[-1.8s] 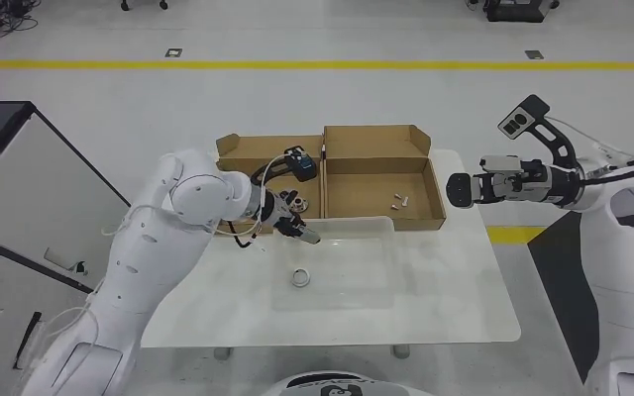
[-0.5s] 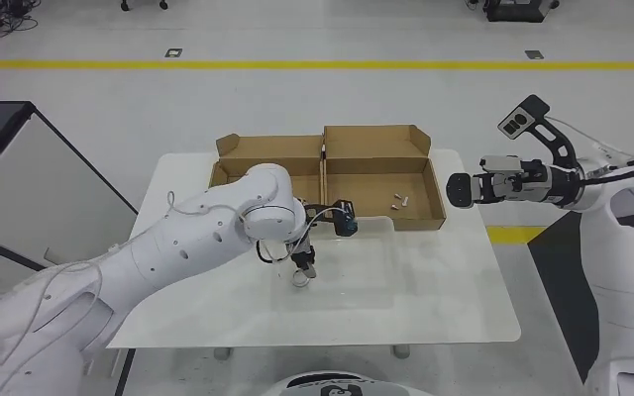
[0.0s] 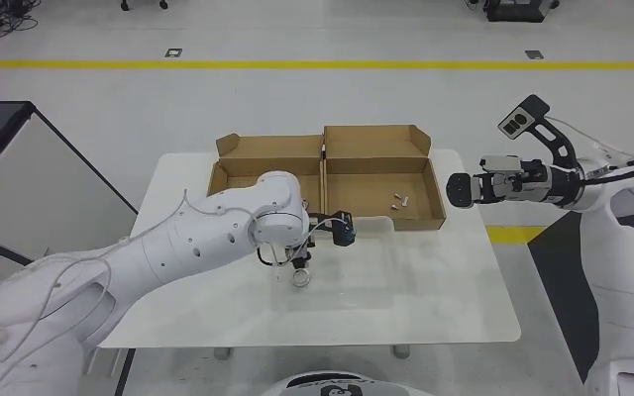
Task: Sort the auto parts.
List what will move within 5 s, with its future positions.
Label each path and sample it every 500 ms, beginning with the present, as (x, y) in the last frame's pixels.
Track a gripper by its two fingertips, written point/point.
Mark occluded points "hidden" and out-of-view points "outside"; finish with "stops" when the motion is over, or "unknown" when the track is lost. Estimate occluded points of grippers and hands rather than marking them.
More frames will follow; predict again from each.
silver metal ring: (300, 277) (300, 277) (300, 277) (302, 279) (307, 282) (307, 282) (308, 280) (312, 271) (325, 249) (328, 226) (325, 206)
robot's left gripper: (303, 244)/(304, 270) (299, 250)/(300, 277) (298, 252)/(300, 278) (300, 256)/(302, 281) (307, 259)/(309, 284) (306, 261)/(307, 284) (305, 269)/(306, 283) (310, 260)/(310, 260) (323, 245)/(323, 245) (327, 219)/(327, 220) (333, 195)/(333, 196)

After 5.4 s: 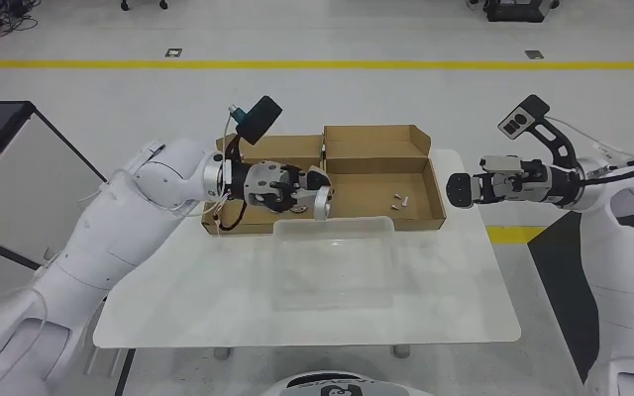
silver metal ring: (323, 203) (301, 146) (226, 133) (235, 140) (273, 147) (274, 146) (267, 147) (263, 146) (262, 145) (227, 130) (287, 114)
robot's left gripper: (332, 193)/(332, 193) (318, 131)/(318, 132) (256, 114)/(255, 115) (276, 117)/(275, 118) (307, 134)/(307, 135) (258, 111)/(257, 112) (320, 141)/(319, 142) (237, 104)/(236, 105) (286, 124)/(285, 125) (252, 108)/(251, 109) (298, 104)/(298, 105)

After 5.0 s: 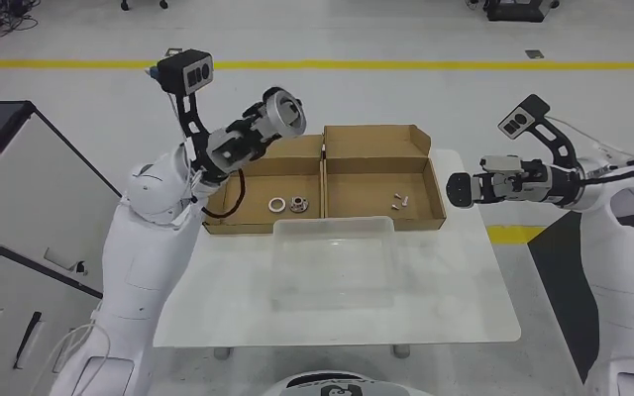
silver metal ring: (287, 114) (287, 123) (275, 147) (269, 161) (256, 182) (248, 197) (249, 204) (252, 205) stops
robot's left gripper: (298, 104)/(298, 105) (285, 120)/(286, 120) (267, 148)/(267, 148) (263, 159)/(263, 159) (252, 183)/(252, 183) (239, 193)/(239, 194) (244, 200)/(244, 200) (236, 190)/(259, 209) (247, 159)/(280, 186) (280, 126)/(311, 153) (268, 145)/(301, 184)

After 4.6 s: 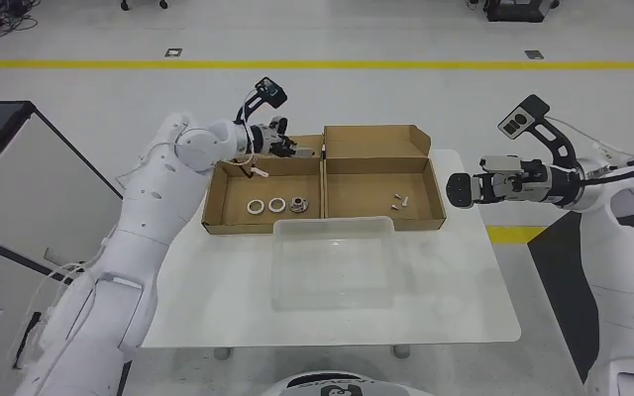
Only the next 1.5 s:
robot's left gripper: (281, 126)/(312, 154) (262, 147)/(295, 190) (243, 154)/(273, 207) (243, 154)/(273, 207)

